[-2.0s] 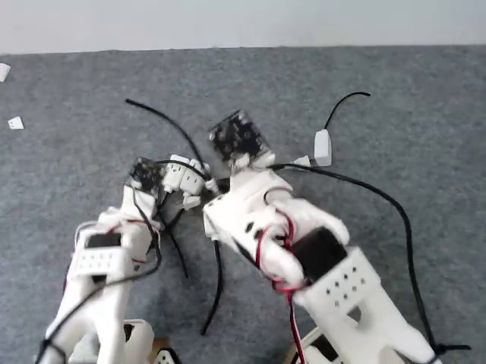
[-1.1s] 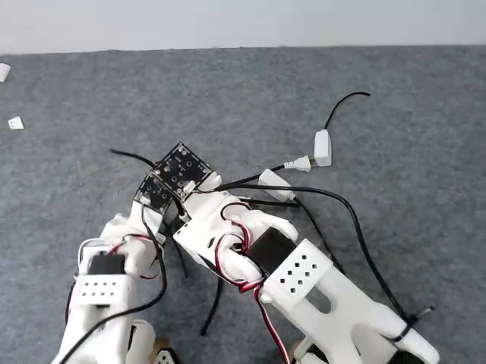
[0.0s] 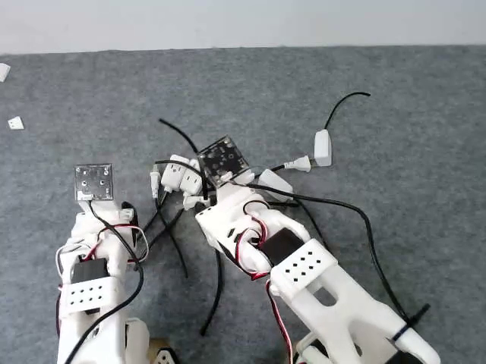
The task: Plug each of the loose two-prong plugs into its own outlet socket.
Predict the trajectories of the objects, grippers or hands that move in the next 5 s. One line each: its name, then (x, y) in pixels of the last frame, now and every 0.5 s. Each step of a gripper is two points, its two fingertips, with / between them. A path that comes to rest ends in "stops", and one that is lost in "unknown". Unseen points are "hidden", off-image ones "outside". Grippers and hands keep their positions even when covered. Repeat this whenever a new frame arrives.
white two-prong plug with black cord: (194, 165) (204, 163) (201, 156) (201, 152) (203, 151) (203, 160) (218, 190) hidden (214, 210) (209, 206) (260, 186)
white outlet socket with black cord: (216, 247) (216, 247) (216, 247) (216, 247) (216, 248) (221, 256) (229, 271) (233, 282) (231, 287) (234, 286) (269, 272)
left gripper: (117, 212)/(129, 210) (115, 211)/(128, 209) (115, 211)/(128, 209) (115, 211)/(128, 209) (115, 211)/(128, 209) (115, 211)/(128, 209) (115, 211)/(128, 209) (115, 211)/(128, 209) (104, 210)/(116, 207) (84, 206)/(96, 201) (82, 203)/(94, 199)
right gripper: (203, 212)/(213, 206) (209, 210)/(219, 206) (207, 208)/(217, 204) (207, 207)/(217, 203) (209, 208)/(219, 204) (210, 214)/(220, 209) (219, 233)/(229, 227) (219, 247)/(233, 235) (219, 260)/(241, 243) (218, 263)/(237, 249) (260, 247)/(280, 238)

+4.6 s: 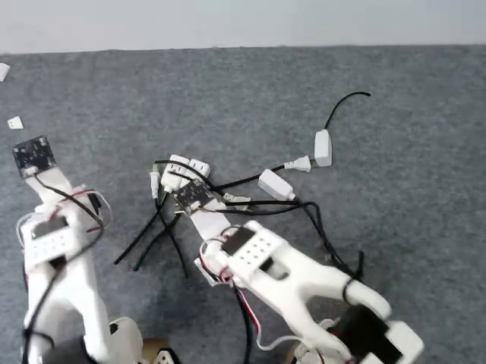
white two-prong plug with black cord: (207, 205) (273, 182) (339, 159) (392, 140) hidden hidden (483, 247) stops
white outlet socket with black cord: (235, 285) (277, 269) (320, 252) (373, 246) (448, 274) stops
left gripper: (80, 205)/(92, 200) (83, 203)/(95, 198) (86, 200)/(98, 196) (89, 199)/(102, 195) stops
right gripper: (217, 263)/(235, 249) (271, 243)/(291, 235) (325, 222)/(346, 221) (388, 214)/(409, 222) (467, 247)/(483, 266) (458, 231)/(482, 249) (332, 188)/(359, 187) (293, 182)/(318, 174) (282, 187)/(306, 176) (272, 193)/(293, 177) (274, 189)/(289, 176)

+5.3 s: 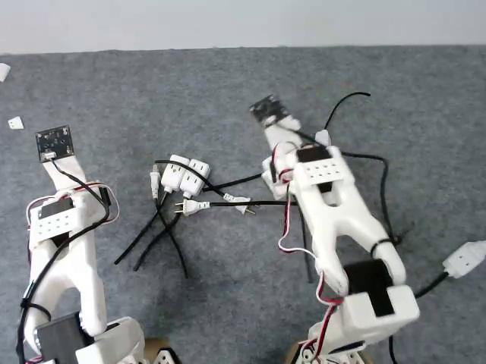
white outlet socket with black cord: (295, 195) (265, 225) (254, 248) (247, 258) (245, 259) (245, 259) (245, 259) (248, 257) (251, 254) stops
right gripper: (278, 180)/(294, 171) (256, 199)/(275, 194) (243, 230)/(261, 222) (234, 237)/(256, 226) (225, 242)/(248, 227) (228, 243)/(251, 228) (228, 244)/(250, 229) (229, 243)/(250, 227) (236, 232)/(258, 221) (234, 223)/(257, 214) (216, 207)/(239, 203)

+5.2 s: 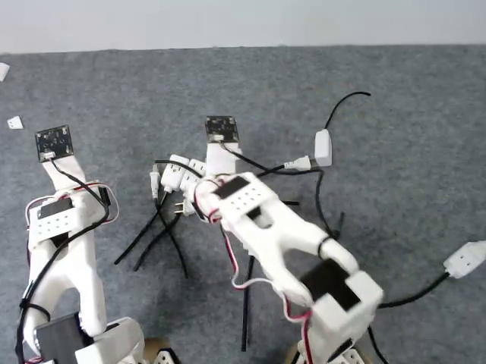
white two-prong plug with black cord: (226, 205) (226, 205) (226, 204) (226, 203) (226, 202) (226, 195) (222, 190) (216, 185) (212, 182) (209, 186) (216, 184)
white two-prong plug with black cord: (212, 186) (212, 186) (212, 186) (212, 186) (211, 185) (210, 182) (207, 179) stops
right gripper: (206, 199)/(228, 199) (206, 199)/(228, 200) (208, 205)/(228, 207) (209, 206)/(228, 208) (210, 202)/(229, 206) (215, 194)/(232, 199) (212, 194)/(230, 198) (193, 197)/(213, 200) (191, 197)/(212, 200) (194, 197)/(209, 199) (207, 196)/(218, 194)

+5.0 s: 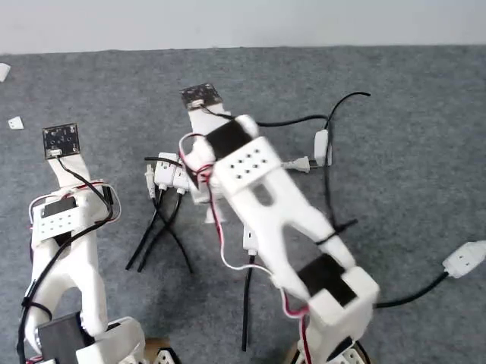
white two-prong plug with black cord: (216, 184) (270, 197) (318, 208) (324, 207) (330, 206) stops
right gripper: (207, 196)/(218, 194) (263, 205)/(274, 204) (313, 213)/(323, 213) (319, 212)/(329, 213) (325, 211)/(335, 212) (323, 215)/(339, 217) (317, 220)/(338, 221) (316, 221)/(339, 223) (318, 223)/(340, 224) (319, 221)/(341, 222) (320, 218)/(340, 218)

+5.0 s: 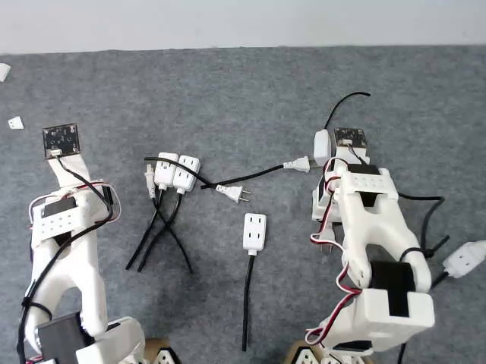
white two-prong plug with black cord: (328, 206) (327, 208) (327, 208) (327, 208) (257, 190) (188, 173) (183, 183) (178, 193) (221, 169) (245, 161) (258, 159)
left gripper: (95, 199)/(107, 196) (95, 199)/(107, 196) (95, 199)/(107, 196) (95, 199)/(107, 196) (114, 201)/(125, 202) (133, 202)/(144, 208) (145, 208)/(155, 215) (157, 214)/(166, 222) (150, 206)/(160, 211) (142, 202)/(154, 206) (140, 202)/(151, 206)
right gripper: (320, 218)/(340, 218) (319, 224)/(337, 225) (317, 223)/(333, 223) (321, 225)/(332, 225) (263, 218)/(273, 215) (205, 211)/(213, 204) (196, 217)/(204, 210) (187, 224)/(195, 217) (218, 200)/(228, 197) (239, 193)/(249, 190) (252, 193)/(262, 190)

